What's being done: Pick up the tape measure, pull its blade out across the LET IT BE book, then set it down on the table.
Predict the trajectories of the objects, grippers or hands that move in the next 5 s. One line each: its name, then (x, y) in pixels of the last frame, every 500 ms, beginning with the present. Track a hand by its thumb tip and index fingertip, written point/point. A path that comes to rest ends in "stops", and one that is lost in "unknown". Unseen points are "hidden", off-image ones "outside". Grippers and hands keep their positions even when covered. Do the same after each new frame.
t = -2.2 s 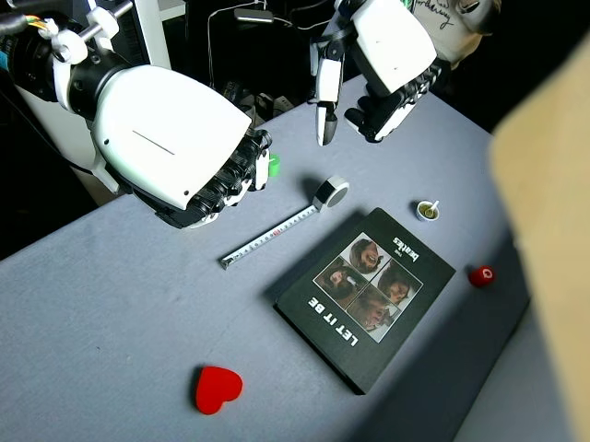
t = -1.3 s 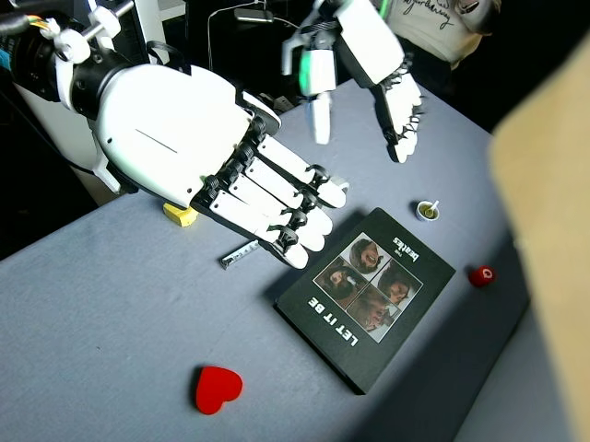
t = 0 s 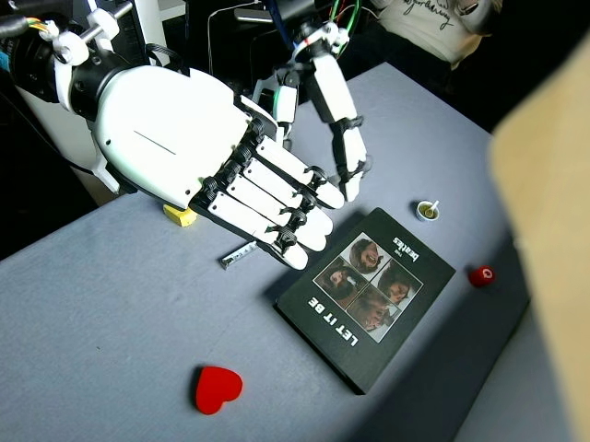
grey tape measure: (295, 218) (295, 218) (295, 218) (295, 218) (295, 218) (295, 218) (295, 218) (295, 218) (296, 218) (303, 220) (314, 223)
left robot hand: (275, 132)/(342, 202) (276, 130)/(343, 200) (276, 127)/(344, 198) (279, 125)/(346, 196) (281, 125)/(346, 196) (281, 125)/(346, 195) (280, 125)/(345, 195) (281, 125)/(345, 195) (281, 124)/(345, 195) (286, 127)/(351, 194) (298, 136)/(363, 193)
right robot hand: (285, 157)/(349, 199) (291, 164)/(352, 204) (297, 171)/(355, 209) (303, 175)/(357, 212) (307, 177)/(359, 212) (308, 177)/(357, 212) (311, 179)/(360, 213) (315, 180)/(363, 213) (317, 181)/(354, 208) (327, 183)/(350, 201) (340, 184)/(362, 203)

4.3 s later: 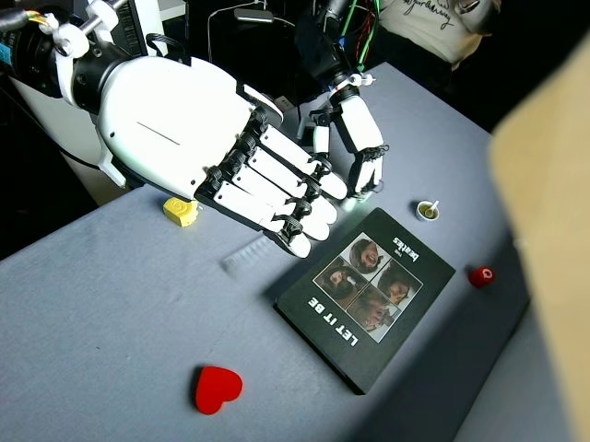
grey tape measure: (299, 218) (310, 221) (321, 225) (343, 230) (379, 236) (401, 236) (403, 235) (405, 235) (404, 236) (406, 235) (408, 234)
left robot hand: (281, 123)/(346, 194) (293, 133)/(358, 193) (305, 142)/(371, 192) (322, 169)/(377, 210) (355, 221)/(396, 248) (377, 260)/(407, 274) (383, 262)/(423, 270) (386, 266)/(434, 270) (383, 273)/(429, 280) (383, 273)/(429, 280) (383, 273)/(421, 280)
right robot hand: (322, 182)/(346, 200) (335, 183)/(357, 202) (348, 184)/(368, 205) (370, 186)/(391, 209) (402, 189)/(424, 210) (420, 187)/(445, 207) (421, 187)/(446, 208) (421, 188)/(447, 208) (419, 188)/(446, 209) (421, 187)/(449, 208) (423, 186)/(451, 207)

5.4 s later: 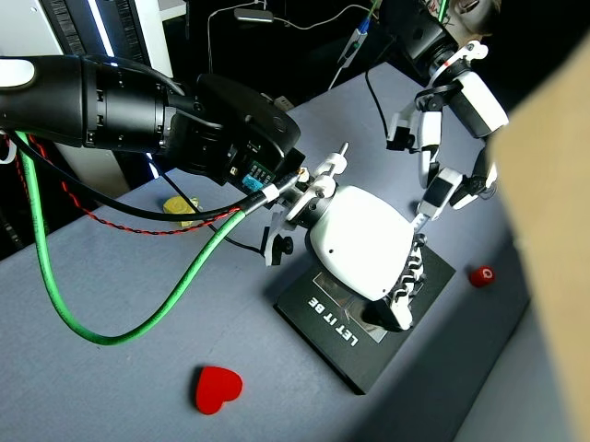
left robot hand: (380, 274)/(395, 280) (378, 278)/(389, 284) (376, 280)/(387, 286) (375, 282)/(399, 292) (376, 283)/(426, 300) (378, 282)/(428, 298) (378, 282)/(426, 298) (378, 282)/(415, 297) (377, 282)/(399, 293) (369, 288)/(378, 293) (351, 308)/(359, 313)

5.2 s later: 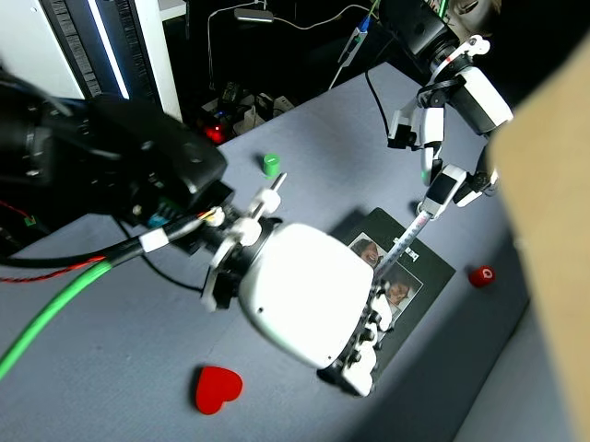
grey tape measure: (402, 245) (397, 254) (392, 261) (389, 265) (387, 268) (387, 268) (388, 268) (397, 268) (405, 267) (410, 267) (418, 269)
left robot hand: (340, 322)/(348, 328) (321, 349)/(329, 355) (307, 373)/(315, 379) (297, 386)/(305, 391) (289, 396)/(297, 401) (289, 395)/(298, 401) (290, 384)/(306, 394) (301, 299)/(348, 337) (313, 215)/(389, 279) (318, 172)/(406, 249) (317, 173)/(403, 249)
right robot hand: (428, 183)/(456, 203) (429, 183)/(458, 203) (430, 182)/(459, 203) (429, 182)/(458, 203) (428, 182)/(457, 203) (428, 182)/(457, 203) (429, 183)/(458, 203) (436, 185)/(463, 206) (442, 188)/(468, 209) (444, 191)/(470, 212) (447, 195)/(472, 215)

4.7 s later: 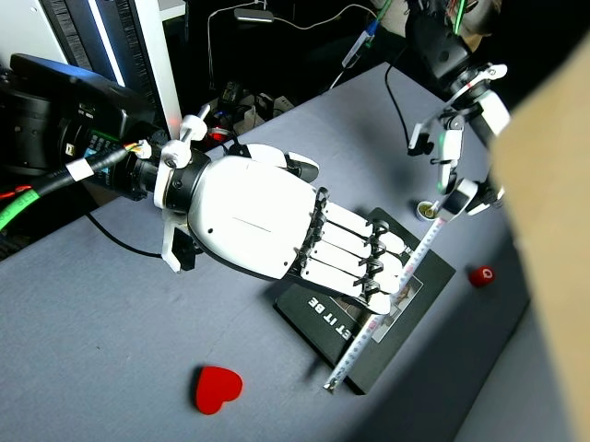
grey tape measure: (411, 267) (421, 270) (415, 265) (415, 266) (416, 266) (391, 273) (372, 237) (336, 209) (331, 205) (336, 206) (332, 213)
left robot hand: (317, 172)/(404, 249) (316, 173)/(403, 249) (315, 178)/(402, 249) (315, 179)/(400, 249) (315, 179)/(401, 249) (315, 179)/(403, 249) (315, 179)/(402, 249) (312, 181)/(396, 249) (308, 183)/(392, 249) stops
right robot hand: (443, 192)/(469, 213) (448, 197)/(473, 216) (441, 197)/(465, 216) (442, 199)/(466, 217) (444, 198)/(468, 217) (431, 198)/(457, 222) (419, 164)/(443, 186) (388, 136)/(410, 157) (375, 138)/(395, 157) (368, 143)/(388, 161) (364, 152)/(384, 169)

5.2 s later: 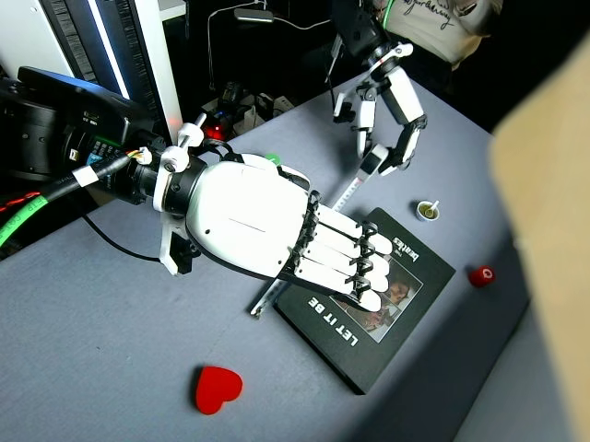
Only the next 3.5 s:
grey tape measure: (327, 216) (321, 224) (321, 230) (324, 235) (327, 239) stops
left robot hand: (307, 184)/(392, 249) (307, 184)/(391, 248) (307, 185)/(390, 248) (306, 185)/(389, 249) (305, 186)/(388, 250) (302, 207)/(362, 249) (295, 240)/(316, 245) (291, 244)/(304, 239)
right robot hand: (361, 156)/(381, 173) (355, 164)/(375, 181) (355, 168)/(383, 187) (358, 169)/(401, 192) (360, 170)/(419, 196) (382, 172)/(428, 187) (371, 181)/(389, 168) (350, 182)/(367, 157)

